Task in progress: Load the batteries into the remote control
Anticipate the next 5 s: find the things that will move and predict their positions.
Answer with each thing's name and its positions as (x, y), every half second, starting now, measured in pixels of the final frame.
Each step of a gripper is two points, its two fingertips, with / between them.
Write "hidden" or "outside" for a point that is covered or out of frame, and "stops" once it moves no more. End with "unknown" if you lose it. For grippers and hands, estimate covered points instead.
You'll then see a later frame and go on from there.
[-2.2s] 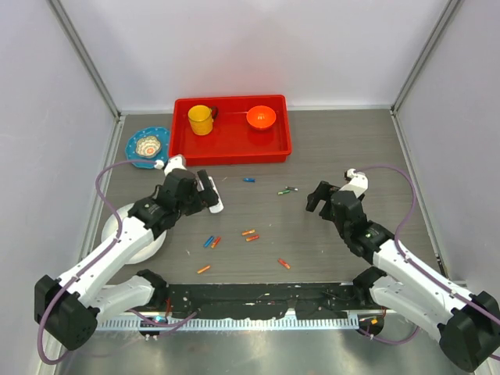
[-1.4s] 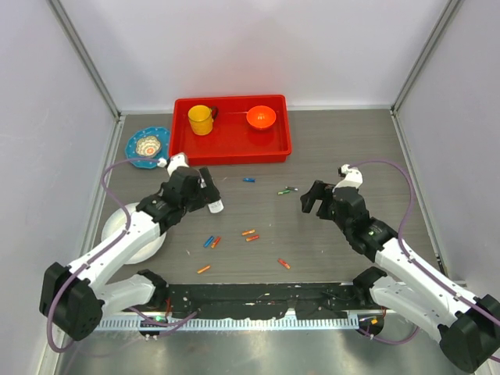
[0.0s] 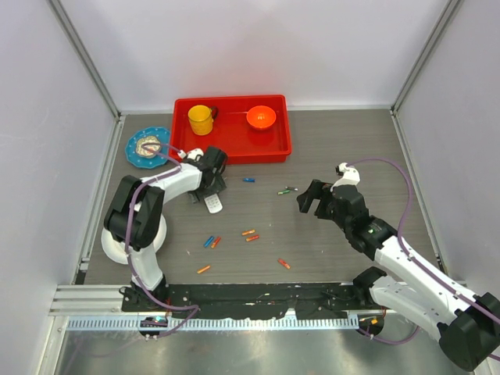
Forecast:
white remote control: (208, 195) (207, 196) (206, 197) (213, 195) (235, 182) (240, 185) (243, 187) (245, 188) stops
robot's left gripper: (199, 199)/(217, 190) (200, 198)/(214, 191) (201, 196)/(213, 191) (211, 185)/(221, 179) (235, 177)/(238, 176) (242, 179)/(242, 179) (245, 181)/(245, 181) stops
robot's right gripper: (299, 198)/(322, 202) (299, 199)/(323, 203) (299, 199)/(323, 203) (294, 199)/(317, 201) (270, 204)/(280, 202) (255, 209)/(261, 205) (246, 207)/(252, 203) (243, 204)/(246, 201) (242, 205)/(243, 203) (242, 208)/(242, 206) (242, 212)/(242, 210)

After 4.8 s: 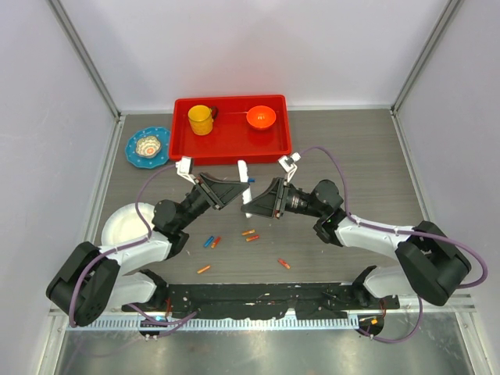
white remote control: (245, 189) (248, 195) (279, 185) (275, 192) (270, 194) (269, 195) (269, 195) (268, 195) (268, 196) (266, 196) (264, 196)
robot's left gripper: (248, 183)/(247, 183) (238, 173)/(238, 177) (225, 176)/(240, 170) (251, 185)/(269, 182) (260, 187)/(275, 185) (266, 185)/(276, 184) (267, 187)/(278, 186) (267, 189)/(276, 188) (265, 188)/(276, 187) (265, 187)/(274, 185) (269, 184)/(274, 184)
robot's right gripper: (242, 209)/(242, 207) (247, 216)/(250, 211) (279, 204)/(292, 198) (276, 212)/(289, 205) (269, 215)/(282, 207) stops

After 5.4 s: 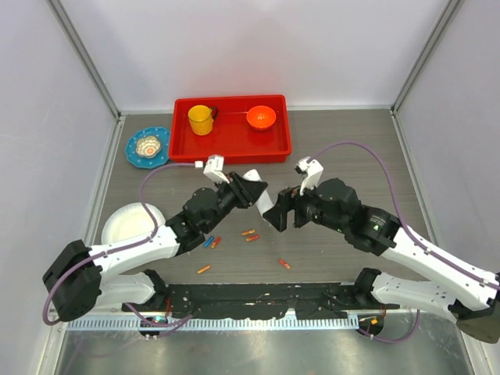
white remote control: (261, 195) (243, 200) (232, 205) (233, 209) (236, 206) stops
white battery cover: (267, 207) (251, 212) (239, 215) (238, 220) (242, 217) stops
robot's left gripper: (260, 182)/(265, 182) (243, 188)/(248, 188) (231, 193)/(236, 194) (231, 198)/(237, 199) (234, 195)/(239, 195) stops
robot's right gripper: (264, 214)/(284, 203) (271, 208)/(286, 206) (265, 213)/(275, 214) (260, 210)/(266, 213) (250, 213)/(255, 217) (248, 214)/(252, 218) (248, 217)/(253, 222) (247, 217)/(251, 223) stops

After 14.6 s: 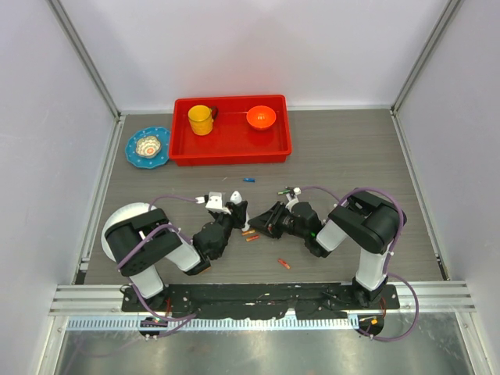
white remote control: (241, 211) (241, 211) (241, 211) (240, 211) (240, 212) (238, 213) (233, 212) (225, 203) (227, 198) (229, 223) (224, 225)
white battery cover: (247, 222) (247, 222) (247, 222) (247, 222) (249, 221) (251, 222) (256, 226) stops
robot's left gripper: (240, 200)/(246, 201) (240, 200)/(246, 201) (240, 200)/(246, 201) (240, 200)/(246, 201) (239, 201)/(245, 202) (238, 202)/(244, 202) (231, 201)/(237, 201) (225, 184)/(232, 184) (228, 187)/(232, 187) (233, 213)/(235, 213) (229, 213)/(230, 214)
robot's right gripper: (249, 222)/(251, 225) (249, 222)/(251, 225) (249, 222)/(251, 225) (251, 221)/(253, 224) (253, 220)/(255, 223) (258, 222)/(260, 225) (261, 214)/(265, 219) (274, 174)/(285, 176) (296, 188)/(310, 189) (301, 192)/(315, 193) (289, 200)/(302, 200)

